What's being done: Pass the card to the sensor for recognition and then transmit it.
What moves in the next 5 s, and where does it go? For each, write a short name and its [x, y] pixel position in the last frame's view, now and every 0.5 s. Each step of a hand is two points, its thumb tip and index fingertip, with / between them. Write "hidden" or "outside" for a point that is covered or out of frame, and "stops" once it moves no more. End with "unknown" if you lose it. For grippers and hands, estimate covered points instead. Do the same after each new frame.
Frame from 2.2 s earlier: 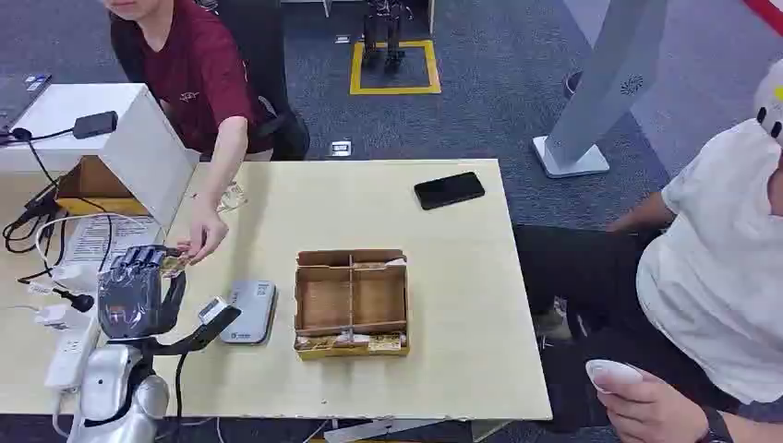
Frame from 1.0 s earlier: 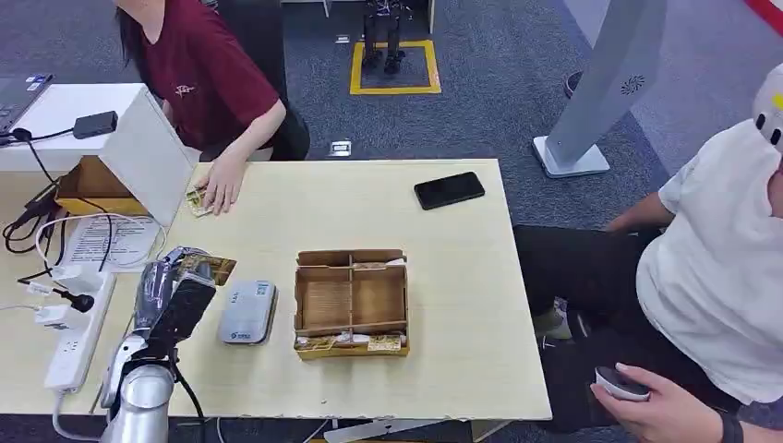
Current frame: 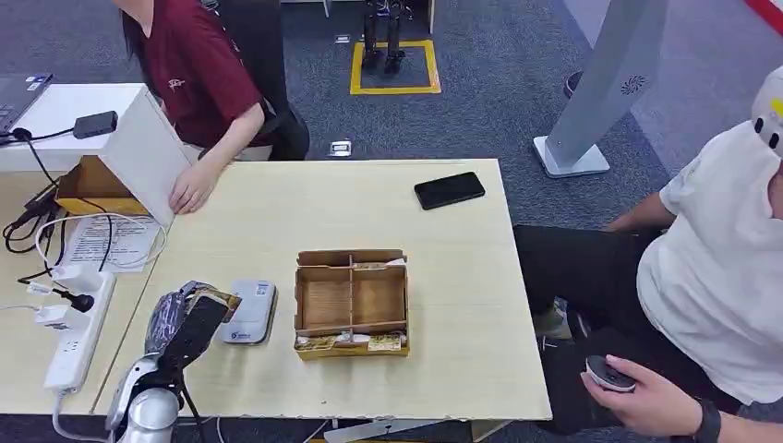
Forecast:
gold printed card: [217, 302] [219, 307] [240, 307] [246, 301] [247, 300] [236, 298] [229, 298] [231, 299] [235, 302] [240, 303] [244, 304]
white VR controller: [612, 376] [597, 360] [591, 357] [582, 366] [577, 377] [576, 381] [574, 382] [572, 379] [571, 376] [568, 373] [566, 371]
robot hand: [213, 300]/[203, 286] [214, 305]/[206, 291] [230, 305]/[220, 290] [236, 299]/[226, 285] [237, 297]/[228, 284] [230, 295]/[220, 282] [226, 294]/[216, 281] [227, 296]/[217, 284] [230, 298]/[221, 286] [235, 301]/[225, 288] [238, 302]/[228, 289]
middle human hand: [175, 187]/[171, 206] [179, 191]/[177, 210] [181, 187]/[184, 203] [182, 185]/[182, 202] [182, 187]/[182, 204] [211, 222]/[240, 233] [230, 247]/[276, 251] [235, 254]/[281, 250] stops
human hand on the right: [607, 357]/[582, 374] [592, 344]/[569, 360] [586, 340]/[563, 356] [576, 350]/[554, 367] [570, 359]/[551, 378] [569, 363]/[550, 383] [567, 365]/[549, 386] [566, 363]/[547, 384] [563, 360]/[547, 381] stops

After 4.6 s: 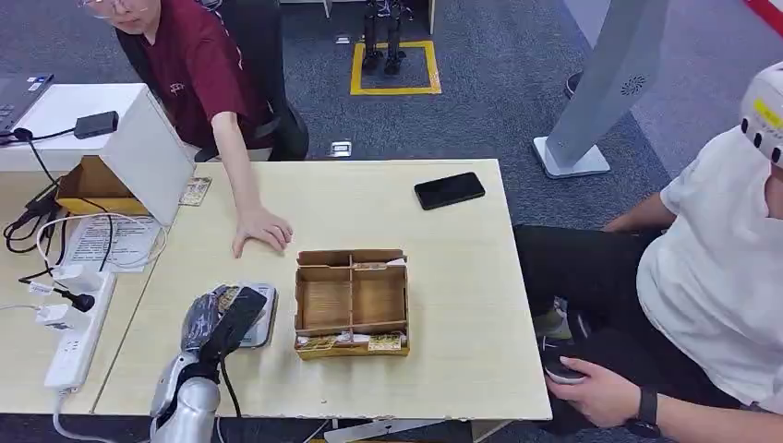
gold printed card: [241, 303] [245, 305] [255, 312] [253, 303] [201, 226] [155, 157] [141, 135] [164, 148] [206, 176] [206, 186] [209, 186]
grey card reader: [248, 314] [248, 314] [260, 320] [271, 323] stops
white VR controller: [568, 372] [565, 371] [584, 348] [595, 319] [563, 292] [530, 286] [531, 293] [568, 298] [654, 303] [712, 308] [678, 316]
robot hand: [236, 301]/[226, 289] [239, 302]/[229, 289] [247, 309]/[236, 296] [244, 299]/[232, 288] [195, 221]/[177, 214] [150, 153]/[126, 144] [138, 132]/[113, 117] [155, 142]/[105, 113] [198, 173]/[122, 118] [241, 227]/[189, 161] [299, 336]/[277, 259]
middle human hand: [237, 256]/[281, 251] [237, 256]/[280, 255] [239, 255]/[279, 255] [239, 255]/[277, 256] [232, 217]/[263, 231] [213, 162]/[230, 187] [173, 141]/[173, 152] [186, 146]/[183, 158] [223, 169]/[221, 182] [225, 182]/[226, 196] [224, 182]/[225, 196]
human hand on the left: outside outside outside [105, 42]/[123, 19] [104, 42]/[121, 17] [100, 40]/[117, 13] [98, 43]/[114, 16] [104, 38]/[121, 12] [121, 23]/[138, 2] [138, 11]/[155, 0] [130, 10]/[146, 0]
human hand on the right: [562, 359]/[546, 378] [559, 357]/[546, 378] [585, 333]/[557, 346] [599, 301]/[561, 310] [559, 272]/[526, 286] [522, 266]/[495, 283] [523, 274]/[496, 291] [566, 279]/[533, 292] [666, 289]/[620, 289] [733, 304]/[682, 295] [697, 312]/[651, 304]

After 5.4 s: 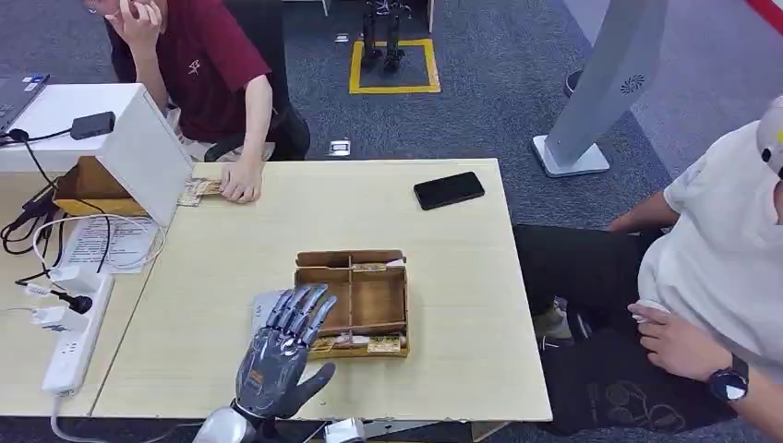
gold printed card: [209, 187] [207, 188] [197, 190] [192, 188] [192, 189] [191, 192] [191, 194] [191, 195] [195, 193] stops
white VR controller: [656, 317] [640, 315] [634, 317] [638, 314] [642, 313] [644, 314] [638, 321] [633, 329] stops
robot hand: [332, 366]/[335, 297] [342, 385]/[355, 318] [344, 393]/[362, 328] [346, 381]/[357, 318] [344, 371]/[349, 305] [343, 357]/[343, 289] [340, 348]/[336, 278] [330, 341]/[325, 272] [324, 342]/[318, 272] [321, 344]/[316, 276] [323, 345]/[319, 279]
middle human hand: [223, 182]/[224, 196] [220, 183]/[222, 195] [206, 182]/[214, 190] [197, 170]/[202, 182] [195, 171]/[203, 182] [194, 174]/[204, 183] [191, 176]/[201, 188] [188, 179]/[191, 196] [215, 231]/[234, 239] [242, 282]/[274, 284] [240, 281]/[251, 291]
human hand on the left: [106, 17]/[122, 0] [114, 32]/[128, 18] [147, 75]/[163, 75] outside outside outside outside outside outside outside outside
human hand on the right: [670, 313]/[629, 307] [657, 312]/[614, 308] [652, 315]/[610, 312] [655, 312]/[613, 309] [660, 312]/[618, 307] [663, 313]/[620, 309] [656, 319]/[613, 317] [650, 324]/[607, 325] stops

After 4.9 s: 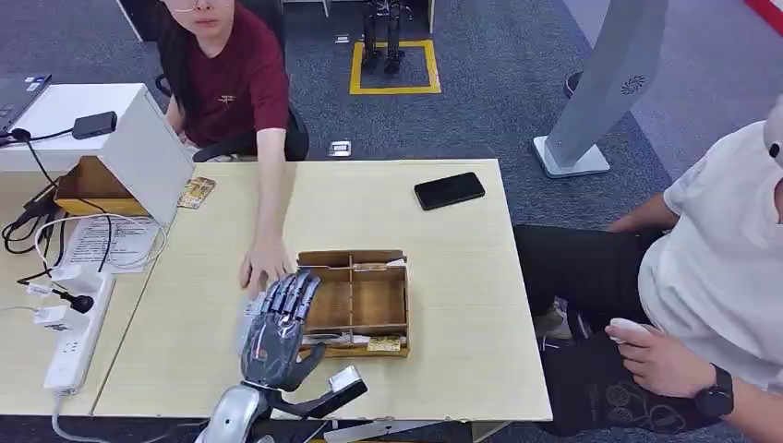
grey card reader: [262, 323] [246, 319] stops
gold printed card: [318, 343] [318, 343] [318, 343] [318, 341] [318, 339] [318, 328] [307, 302] [301, 300] [299, 310] [298, 297] [296, 278]
cardboard divider strip: [351, 328] [351, 328] [351, 328] [351, 330] [350, 327] [349, 317] [339, 296] [303, 305] [258, 377] hidden hidden
gold printed card: [384, 343] [384, 343] [384, 343] [385, 343] [385, 334] [385, 323] [387, 321] [387, 321] [387, 321] [383, 320] [379, 318]
white VR controller: [630, 332] [631, 333] [634, 332] [634, 332] [653, 316] [675, 307] [673, 311] [672, 313] [667, 313] [630, 301] [586, 285]
robot hand: [323, 345]/[318, 279] [325, 345]/[322, 279] [328, 343]/[329, 302] [319, 346]/[327, 328] [319, 344]/[325, 327] [314, 330]/[321, 312] [300, 299]/[301, 285] [296, 296]/[295, 283] [294, 306]/[295, 293] [293, 295]/[293, 281] [292, 278]/[290, 264]
middle human hand: [242, 285]/[254, 295] [231, 266]/[239, 273] [224, 225]/[230, 237] [203, 170]/[190, 202] [194, 176]/[179, 199] [187, 179]/[180, 197] [191, 179]/[182, 197] [196, 175]/[179, 193] [212, 208]/[215, 220] [246, 228]/[256, 235] [284, 245]/[298, 248]
human hand on the right: [647, 326]/[607, 329] [648, 327]/[611, 332] [650, 326]/[613, 330] [650, 326]/[613, 330] [672, 314]/[629, 313] [697, 308]/[651, 303] [695, 312]/[648, 310] [694, 313]/[650, 312] [688, 313]/[641, 312] [651, 299]/[605, 300] [606, 280]/[562, 286]

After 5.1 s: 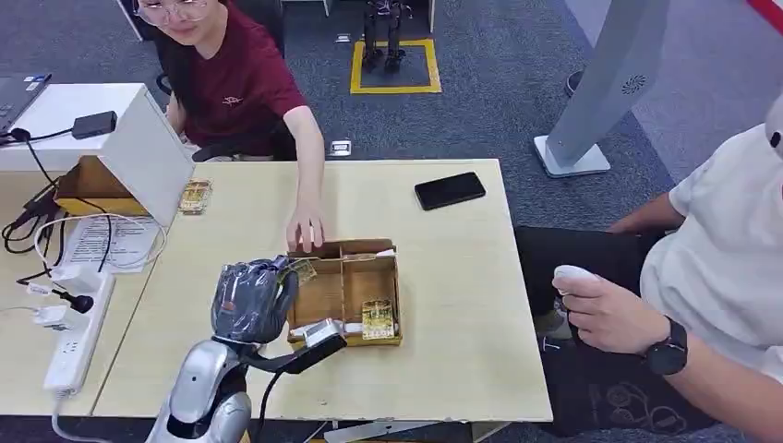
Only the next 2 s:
gold printed card: [296, 274] [279, 230] [259, 202] [265, 209] [269, 214]
cardboard divider strip: hidden [228, 423] [226, 412] stops
white VR controller: [577, 281] [554, 286] [549, 289] hidden hidden
robot hand: [292, 274]/[290, 261] [278, 232]/[277, 216] [259, 206]/[256, 188] [246, 216]/[231, 171] [235, 225]/[210, 158]
middle human hand: [291, 248]/[306, 251] [285, 223]/[296, 229] [272, 199]/[276, 204] [263, 199]/[273, 210] [256, 198]/[270, 214]
human hand on the right: [597, 277]/[553, 283] [572, 278]/[530, 287] [566, 280]/[524, 288] outside outside

